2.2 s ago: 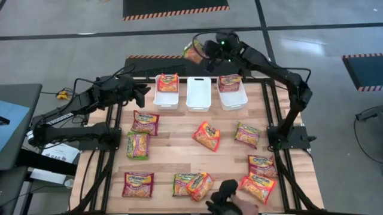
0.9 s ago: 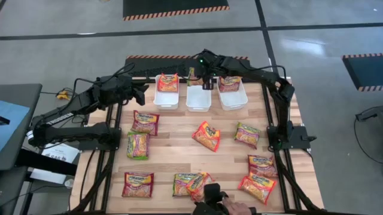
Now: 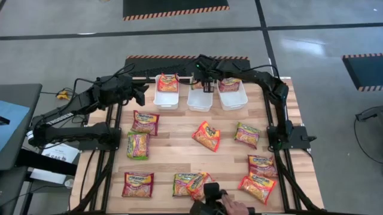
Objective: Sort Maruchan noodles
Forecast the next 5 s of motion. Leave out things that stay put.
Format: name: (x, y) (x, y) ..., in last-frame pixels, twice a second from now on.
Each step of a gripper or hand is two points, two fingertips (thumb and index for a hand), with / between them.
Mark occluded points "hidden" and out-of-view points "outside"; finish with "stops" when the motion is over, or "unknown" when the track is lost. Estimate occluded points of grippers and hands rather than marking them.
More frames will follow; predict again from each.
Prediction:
human hand: (222, 204)/(224, 195) (225, 204)/(226, 192) (228, 206)/(230, 194) (231, 208)/(233, 197) outside outside outside outside outside outside outside
robot's left gripper: (146, 83)/(149, 86) (146, 83)/(149, 86) (144, 82)/(147, 85) (146, 92)/(150, 95) (151, 111)/(153, 114) (143, 135)/(143, 139) (139, 148)/(138, 153) (144, 156)/(143, 162) (147, 168)/(146, 174) (151, 169)/(150, 175) (145, 172)/(144, 177)
robot's right gripper: (205, 77)/(205, 76) (206, 77)/(206, 71) (206, 70)/(207, 63) (214, 71)/(217, 64) (214, 80)/(218, 73) (205, 104)/(209, 97) (200, 119)/(204, 112) (197, 120)/(201, 113) (199, 123)/(202, 116) stops

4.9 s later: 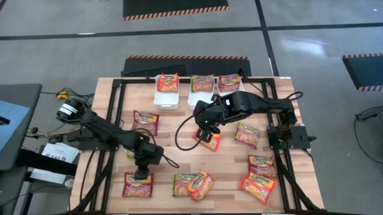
maroon noodle packet: (138, 185) (138, 186) (140, 185) (142, 185) (148, 173) (151, 170) (154, 168) stops
robot's left gripper: (146, 172)/(146, 177) (145, 176)/(145, 180) (144, 179)/(144, 180) (146, 180)/(146, 180) (151, 171)/(151, 171) (154, 167)/(154, 167) (159, 162)/(159, 162) stops
robot's right gripper: (200, 124)/(203, 117) (200, 124)/(203, 116) (200, 123)/(203, 116) (199, 124)/(203, 116) (203, 138)/(206, 131) (203, 152)/(205, 144) (202, 155)/(204, 147) (192, 165)/(194, 157) (183, 173)/(181, 165) (181, 168)/(180, 159) (174, 162)/(173, 154)

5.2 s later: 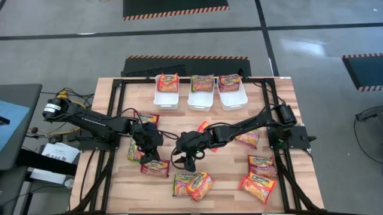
robot's left gripper: (160, 161)/(160, 161) (164, 158)/(164, 158) (165, 150)/(165, 153) (161, 144)/(161, 148) (162, 153)/(162, 156) (160, 160)/(159, 162) stops

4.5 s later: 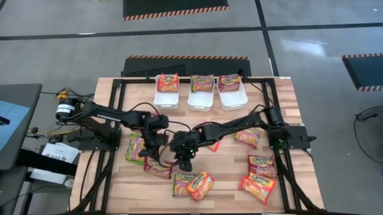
maroon noodle packet: (158, 167) (159, 167) (160, 167) (161, 167) (162, 167) (164, 167) (168, 161) (180, 150) (196, 144) (207, 137) (224, 110)
robot's left gripper: (159, 161)/(159, 161) (160, 161)/(160, 161) (162, 160)/(162, 160) (163, 160)/(163, 160) (166, 159)/(166, 159) (168, 158)/(168, 158) (169, 153)/(169, 153) (170, 145)/(170, 145) (172, 142)/(172, 142) (174, 137)/(174, 137) (175, 132)/(175, 132)
robot's right gripper: (174, 164)/(174, 158) (171, 165)/(170, 160) (173, 167)/(173, 162) (173, 165)/(173, 160) (175, 167)/(176, 162) (176, 167)/(176, 165) (181, 162)/(181, 162) (192, 150)/(192, 150) (211, 143)/(211, 143) (213, 135)/(213, 135) (226, 107)/(226, 107)

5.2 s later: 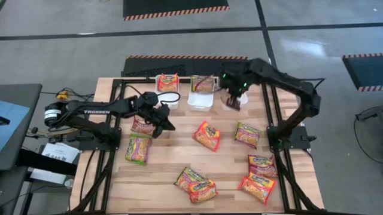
maroon noodle packet: (231, 97) (231, 94) (231, 91) stops
robot's left gripper: (175, 129)/(175, 129) (177, 118)/(177, 118) (175, 111)/(175, 111) (174, 106)/(174, 106) (171, 99)/(171, 99) (171, 93)/(171, 93) (166, 108)/(166, 108) (164, 125)/(164, 125) (160, 136)/(160, 136) (159, 141)/(159, 141) (159, 141)/(159, 141)
robot's right gripper: (231, 94)/(231, 94) (238, 79)/(238, 79) (234, 79)/(234, 79) (234, 83)/(235, 79) (235, 81)/(238, 74) (228, 85)/(230, 79) (225, 103)/(226, 97) (226, 135)/(227, 128) (211, 167)/(210, 159) (202, 177)/(201, 168) (200, 184)/(199, 176)

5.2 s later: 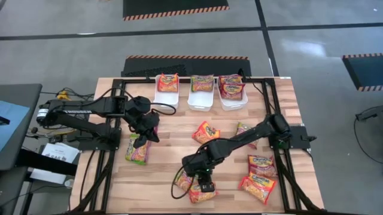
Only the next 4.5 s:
orange noodle packet: (202, 191) (202, 191) (201, 187) (196, 176) (198, 147) (199, 127) (199, 121) (202, 116) stops
robot's left gripper: (159, 142)/(159, 142) (159, 141)/(159, 141) (160, 138)/(160, 138) (162, 133)/(162, 137) (174, 129)/(173, 135) (183, 119)/(183, 124) (190, 118)/(189, 123) (197, 117)/(196, 122) (200, 114)/(200, 116) (200, 113)/(200, 113)
robot's right gripper: (202, 186)/(201, 178) (206, 187)/(205, 179) (207, 185)/(207, 185) (205, 176)/(205, 176) (205, 150)/(205, 150) (205, 129)/(205, 129) (205, 123)/(205, 123) (205, 117)/(205, 117) (205, 117)/(205, 117) (206, 118)/(206, 113)

